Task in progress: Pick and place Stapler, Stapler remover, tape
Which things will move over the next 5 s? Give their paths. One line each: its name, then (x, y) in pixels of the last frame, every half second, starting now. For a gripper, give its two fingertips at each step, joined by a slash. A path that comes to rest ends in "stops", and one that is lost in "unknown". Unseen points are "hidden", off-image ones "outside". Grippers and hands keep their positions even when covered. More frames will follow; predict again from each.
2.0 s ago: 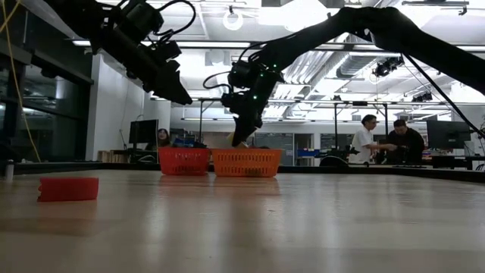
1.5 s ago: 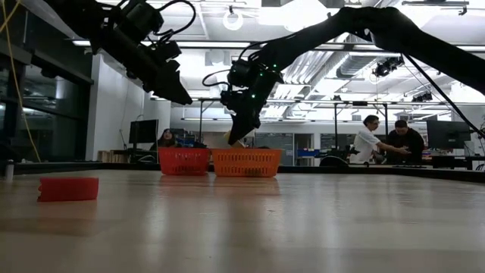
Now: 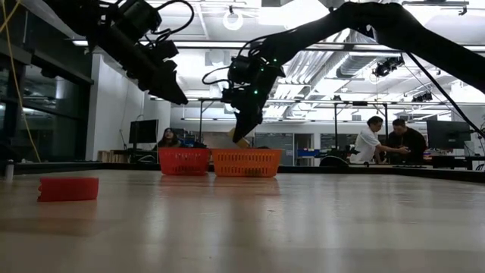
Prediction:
yellowish tape roll: (239, 138) (241, 140) (236, 146) stops
robot's left gripper: (181, 103)/(187, 103) (180, 104)/(185, 105) (180, 104)/(186, 104) (179, 105)/(185, 105) (168, 104)/(173, 104) (145, 117)/(149, 115) (138, 109)/(139, 108) (126, 97)/(126, 93) (124, 91)/(122, 87) (135, 84)/(134, 78) (125, 123)/(120, 117)
robot's right gripper: (234, 142)/(235, 142) (236, 143)/(237, 143) (237, 144)/(239, 144) (238, 133)/(241, 132) (245, 115)/(246, 116) (231, 107)/(231, 108) (202, 140)/(198, 139) (166, 154)/(160, 151) (109, 113)/(110, 111) (141, 100)/(144, 99) (266, 82)/(261, 81)

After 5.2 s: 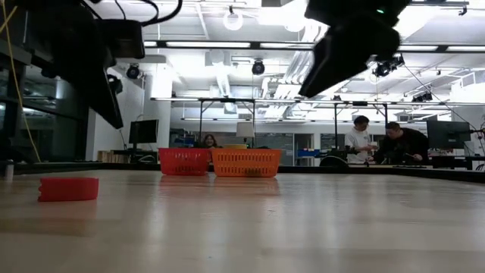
small red stapler: (68, 189) (68, 189) (68, 189) (69, 187) (71, 186) (71, 185) (71, 185) (72, 185) (72, 185) (126, 164) (227, 83)
robot's left gripper: (119, 126)/(112, 116) (80, 134)/(64, 121) (67, 166)/(53, 157) (52, 192)/(30, 192) (46, 192)/outside (73, 181)/(23, 201) (76, 186)/(26, 204) (82, 195)/(48, 204) (83, 195)/(48, 204) (81, 194)/(67, 198) (231, 87)/(230, 91)
robot's right gripper: (302, 95)/(296, 94) (335, 120)/(322, 118) (331, 109)/(318, 106) (333, 107)/(318, 106) (333, 105)/(319, 105) (335, 103)/(320, 106) (335, 102)/(320, 107) (337, 102)/(321, 109) (338, 102)/(323, 111) (341, 108)/(325, 116) (326, 66)/(309, 75)

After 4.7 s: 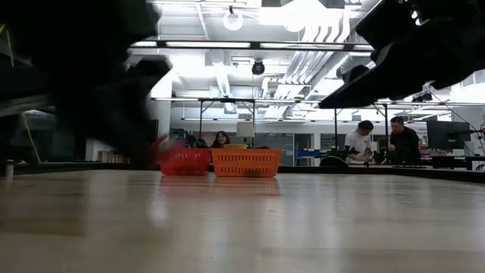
small red stapler: (162, 150) (255, 49) hidden hidden hidden hidden hidden hidden (278, 43) (277, 85) (254, 126)
robot's left gripper: (154, 156)/(146, 162) (259, 56)/(259, 59) (287, 14)/(289, 12) outside outside outside outside (284, 8)/(289, 5) (230, 34)/(234, 40) (196, 40)/(199, 46) (178, 64)/(180, 69)
robot's right gripper: (337, 99)/(321, 107) (323, 39)/(305, 49) outside/(296, 2) outside outside outside outside outside (272, 28)/(272, 30) (269, 78)/(271, 80) (249, 118)/(251, 120)

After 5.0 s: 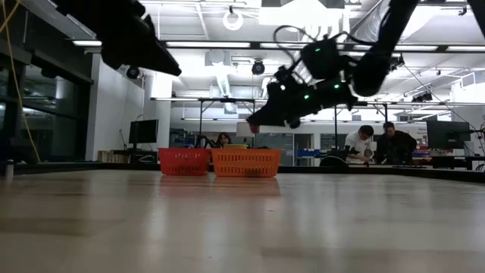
small red stapler: (254, 126) (252, 147) hidden hidden hidden hidden hidden hidden hidden hidden hidden
robot's left gripper: (178, 64)/(180, 69) (148, 73)/(150, 77) (137, 83)/(137, 86) (90, 92)/(74, 90) (21, 104)/outside outside outside outside outside outside outside
robot's right gripper: (249, 118)/(251, 120) (244, 141)/(247, 142) (250, 151)/(254, 152) (251, 151)/(256, 152) (260, 125)/(261, 124) (288, 116)/(281, 115) (295, 110)/(286, 111) (302, 109)/(291, 111) (306, 111)/(294, 113) stops

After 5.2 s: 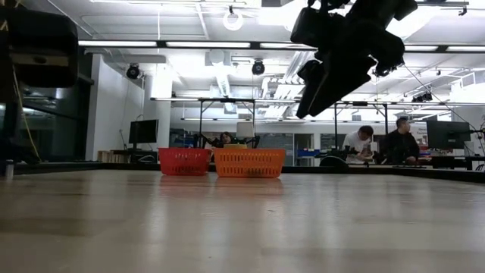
beige staple remover: hidden hidden (100, 127) (149, 121) (199, 114) (197, 126) (194, 139) hidden hidden hidden hidden
robot's left gripper: outside outside (105, 125)/(87, 136) (198, 92)/(197, 99) (204, 108)/(205, 113) (192, 130)/(196, 132) (187, 141)/(193, 141) (187, 140)/(200, 140) (184, 127)/(198, 126) (172, 86)/(184, 86) (156, 57)/(153, 41)
robot's right gripper: (310, 113)/(299, 116) (310, 113)/(299, 116) (310, 113)/(299, 117) (307, 114)/(299, 117) (300, 114)/(294, 114) (295, 114)/(292, 110) (295, 116)/(292, 110) (297, 122)/(294, 117) (300, 124)/(297, 119) (325, 99)/(324, 100) (360, 68)/(356, 80)

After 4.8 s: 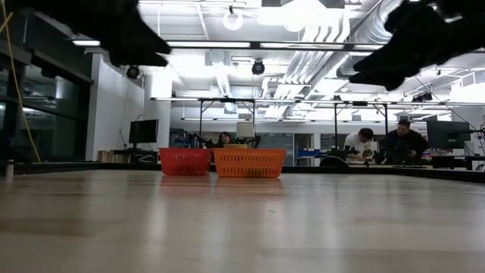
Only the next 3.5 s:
robot's left gripper: (167, 64)/(171, 53) (143, 55)/(136, 38) (134, 52)/(120, 32) (128, 47)/(113, 29) (110, 58)/(87, 40) (108, 60)/(82, 43) (111, 61)/(89, 47) (111, 61)/(88, 47)
robot's right gripper: (348, 68)/(345, 79) (365, 65)/(359, 79) (367, 51)/(358, 68) (373, 44)/(361, 61) (392, 50)/(375, 68) (396, 57)/(378, 72) (386, 62)/(374, 77) (386, 62)/(374, 76)

